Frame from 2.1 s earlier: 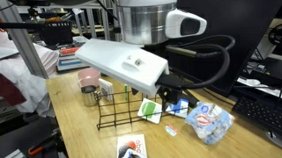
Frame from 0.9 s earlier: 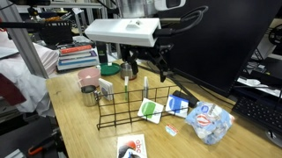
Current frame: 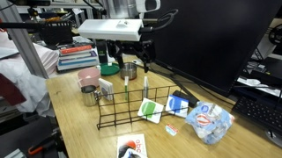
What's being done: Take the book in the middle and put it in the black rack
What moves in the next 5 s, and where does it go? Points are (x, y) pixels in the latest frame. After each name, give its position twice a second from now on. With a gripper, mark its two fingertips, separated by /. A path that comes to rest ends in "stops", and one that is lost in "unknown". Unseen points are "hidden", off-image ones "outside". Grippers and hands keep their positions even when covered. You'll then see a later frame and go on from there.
gripper: (145, 71)/(123, 68) (135, 68)/(113, 66) (132, 68)/(110, 66) (120, 74)/(100, 72) (119, 77)/(99, 76) (119, 77)/(98, 77) (106, 80)/(85, 82) (106, 81)/(85, 83) (106, 81)/(85, 83) (105, 80)/(84, 83) (101, 76)/(81, 79)

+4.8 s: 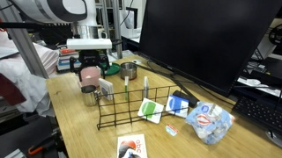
gripper: (103, 78)/(82, 81) (100, 75)/(80, 78) (100, 75)/(80, 78) (105, 62)/(86, 65) (109, 58)/(92, 62) (109, 58)/(92, 61) (109, 58)/(92, 61) (121, 56)/(104, 59) (126, 58)/(110, 61) (126, 58)/(110, 61) (135, 68)/(119, 69)

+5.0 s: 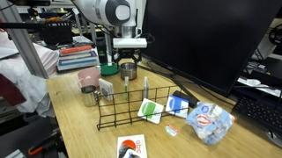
gripper: (135, 68)/(119, 69) (140, 75)/(126, 76) (140, 76)/(126, 76) (139, 76)/(124, 76) (139, 75)/(125, 75) (139, 75)/(125, 75) (139, 76)/(124, 76) (139, 75)/(125, 75) (140, 75)/(125, 75) (136, 75)/(121, 75) (134, 81)/(118, 81)

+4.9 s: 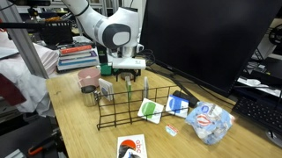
small white book with green spine: (128, 87) (128, 88) (129, 89) (130, 87) (126, 80) (122, 70) (122, 71) (122, 81) (125, 92) (126, 97) (127, 100)
gripper: (133, 81)/(118, 81) (135, 80)/(119, 81) (134, 86)/(122, 87) (131, 85)/(128, 85) (127, 80)/(125, 80) (122, 66)/(119, 66) (126, 66)/(123, 66) (124, 76)/(121, 76) (128, 87)/(125, 87) (128, 94)/(125, 94) (129, 97)/(126, 97)

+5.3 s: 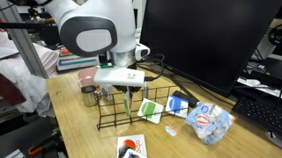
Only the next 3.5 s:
small white book with green spine: (128, 101) (131, 100) (132, 102) (133, 105) (133, 108) stops
gripper: (131, 97)/(128, 97) (134, 97)/(131, 97) (134, 101)/(131, 101) (135, 103)/(132, 103) (134, 104)/(131, 104) (140, 99)/(128, 100) (144, 81)/(124, 84) (143, 82)/(124, 85)

